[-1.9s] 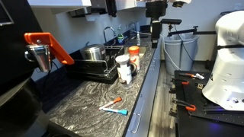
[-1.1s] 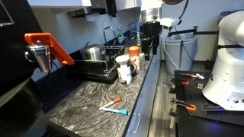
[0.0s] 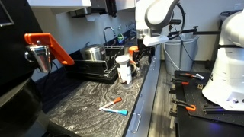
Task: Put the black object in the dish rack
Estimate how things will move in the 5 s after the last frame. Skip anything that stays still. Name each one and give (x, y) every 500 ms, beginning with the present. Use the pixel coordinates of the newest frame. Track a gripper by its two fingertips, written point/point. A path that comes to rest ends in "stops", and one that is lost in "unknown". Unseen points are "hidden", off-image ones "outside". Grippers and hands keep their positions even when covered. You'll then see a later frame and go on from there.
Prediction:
round black lid: (131, 68) (131, 68) (131, 68) (131, 68) (131, 68) (131, 68) (131, 68) (131, 68) (131, 67) (130, 66) (132, 63)
gripper: (149, 63)/(138, 67) (147, 64)/(136, 68) (145, 64)/(133, 67) (145, 64)/(134, 67) (146, 65)/(135, 68) (145, 66)/(133, 69) (143, 66)/(131, 69) (137, 68)/(132, 70) (135, 67)/(132, 68) (134, 64)/(131, 65) (136, 61)/(133, 62)

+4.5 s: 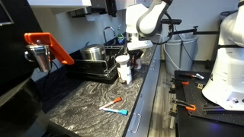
round black lid: (130, 66) (132, 63) (133, 60) (134, 53) (132, 47) (130, 41) (129, 40) (128, 40) (122, 38) (117, 40) (112, 44)
gripper: (134, 64)/(131, 65) (136, 61)/(133, 62) (139, 55)/(136, 56) (140, 49)/(137, 50) (139, 43)/(136, 44) (136, 38)/(133, 38) (136, 37)/(133, 38) (135, 37)/(132, 37) (129, 35)/(126, 35) (123, 38)/(120, 37) (119, 42)/(116, 42)

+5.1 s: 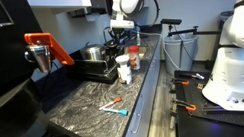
round black lid: (111, 45) (111, 49) (111, 51) (110, 54) (109, 57) stops
gripper: (118, 43)/(116, 43) (117, 47)/(115, 47) (118, 49)/(115, 49) (117, 52)/(114, 52) (116, 54)/(114, 54) (118, 53)/(114, 54) (119, 50)/(109, 50) (119, 43)/(108, 42) (121, 33)/(110, 31) (126, 31)/(115, 29) (131, 29)/(121, 30)

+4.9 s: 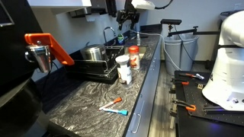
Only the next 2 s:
gripper: (131, 29)/(120, 30) (132, 29)/(123, 31) (132, 29)/(123, 31) (132, 32)/(127, 35) (131, 35)/(129, 39)

